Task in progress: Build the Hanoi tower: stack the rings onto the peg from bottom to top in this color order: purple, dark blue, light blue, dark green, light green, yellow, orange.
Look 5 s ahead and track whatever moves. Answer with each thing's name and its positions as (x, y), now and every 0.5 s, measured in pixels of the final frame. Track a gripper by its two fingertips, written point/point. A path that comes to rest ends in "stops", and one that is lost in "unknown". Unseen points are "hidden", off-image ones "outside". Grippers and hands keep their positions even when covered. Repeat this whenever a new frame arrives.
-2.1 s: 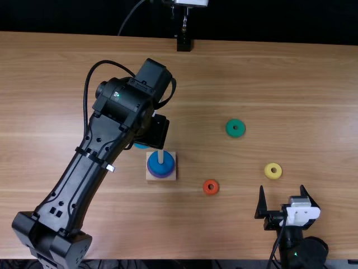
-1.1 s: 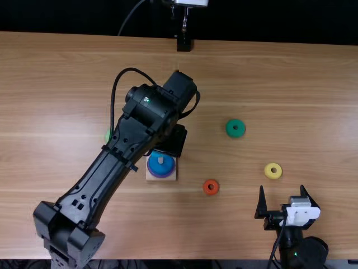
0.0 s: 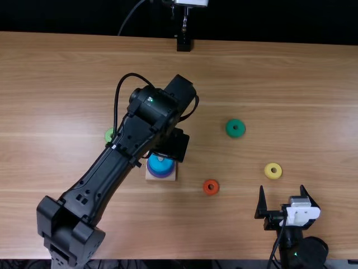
robot's left gripper: (140, 145)/(174, 153) (112, 101)/(152, 102) (57, 132)/(94, 127) (55, 178)/(89, 173) (59, 183)/(94, 181) (55, 183)/(92, 184) (56, 190)/(93, 190) stops
robot's right gripper: (262, 186)/(300, 185) (262, 186)/(300, 185) (262, 186)/(300, 185) (262, 186)/(300, 185) (262, 186)/(300, 185) (262, 186)/(300, 185) (262, 186)/(300, 185) (262, 186)/(300, 185) (261, 186)/(300, 185) (276, 181)/(319, 180) (271, 128)/(315, 122)

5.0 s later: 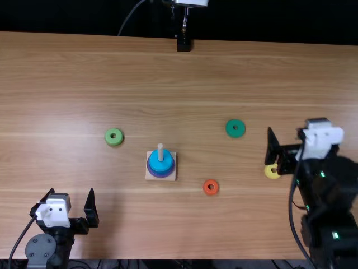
robot's right gripper: (271, 128)/(315, 122) (238, 113)/(272, 109) (224, 129)/(255, 131) (219, 120)/(249, 122) (218, 123)/(248, 125) (222, 125)/(248, 127) (226, 125)/(245, 126) (211, 132)/(233, 128) (185, 141)/(208, 134) (168, 142)/(190, 132) (158, 147)/(181, 136)

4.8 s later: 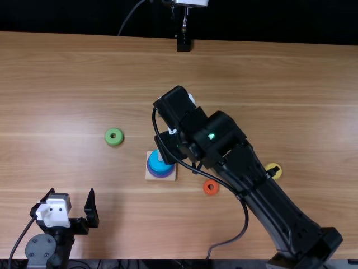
robot's right gripper: (162, 146)/(184, 135) (155, 147)/(177, 136) (144, 149)/(166, 137) (143, 150)/(165, 139) (144, 151)/(165, 139) (144, 151)/(165, 139) (144, 151)/(165, 139) (149, 146)/(171, 135) (149, 146)/(171, 135) (149, 146)/(171, 135) (147, 148)/(169, 137)

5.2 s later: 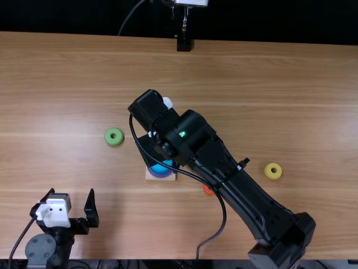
robot's right gripper: (145, 150)/(166, 138) (145, 150)/(166, 139) (145, 150)/(166, 138) (148, 147)/(169, 136) (148, 147)/(169, 136) (147, 150)/(168, 139) (144, 151)/(170, 138) (135, 123)/(170, 108) (248, 66)/(294, 64) (278, 142)/(325, 139) (272, 174)/(313, 174)

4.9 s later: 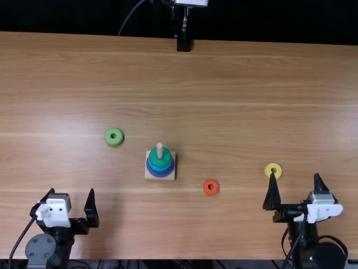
robot's left gripper: (57, 190)/(93, 190) (57, 190)/(93, 190) (57, 190)/(93, 190) (57, 190)/(93, 190) (57, 190)/(93, 190) (53, 190)/(89, 189) (35, 177)/(78, 176) (44, 141)/(84, 139) (74, 122)/(108, 122) (85, 128)/(116, 135) (95, 123)/(125, 132)
robot's right gripper: (273, 172)/(315, 172) (267, 181)/(306, 181) (262, 185)/(300, 185) stops

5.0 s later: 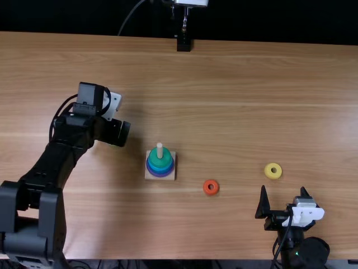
light green ring: hidden hidden hidden hidden (106, 133) (125, 131) hidden hidden hidden hidden hidden
robot's left gripper: (95, 123)/(125, 132) (98, 129)/(128, 138) (100, 130)/(127, 139) (103, 136)/(121, 141) (94, 131)/(113, 136) (119, 125)/(139, 133) (138, 130)/(158, 138) (146, 133)/(166, 141) (150, 135)/(171, 144) (153, 136)/(173, 145) (152, 139)/(172, 147)

